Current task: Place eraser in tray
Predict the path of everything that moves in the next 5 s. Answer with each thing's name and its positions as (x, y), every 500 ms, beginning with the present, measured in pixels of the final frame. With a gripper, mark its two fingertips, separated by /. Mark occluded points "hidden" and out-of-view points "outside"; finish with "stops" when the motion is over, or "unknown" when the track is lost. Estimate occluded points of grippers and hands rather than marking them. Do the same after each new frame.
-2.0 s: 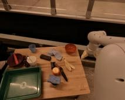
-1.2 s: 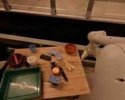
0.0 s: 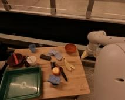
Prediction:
robot's right gripper: (83, 58)/(96, 58) (79, 56)/(92, 54) (68, 53)/(79, 48) (62, 53)/(71, 46) (61, 53)/(70, 46) (51, 54)/(59, 46) (46, 56)/(52, 48) (46, 56)/(52, 48) (45, 59)/(50, 50) (44, 59)/(50, 51) (43, 60)/(48, 52)

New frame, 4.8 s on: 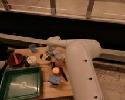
black eraser: (46, 57) (46, 57) (45, 57) (45, 56) (44, 54) (43, 55) (41, 59) (38, 63) (37, 66) (32, 69) (22, 76)
crumpled pale blue cloth: (55, 54) (55, 54) (55, 54) (55, 54) (54, 54) (53, 55) (52, 57) (52, 57) stops
robot's right gripper: (44, 60)/(49, 52) (43, 61)/(48, 53) (43, 62)/(47, 56) (45, 59)/(46, 57) (45, 55)/(46, 54) (45, 54)/(46, 53) (42, 59)/(42, 58) (39, 65)/(39, 64) (38, 66)/(39, 65) (35, 67)/(36, 67) (26, 74)/(26, 74)

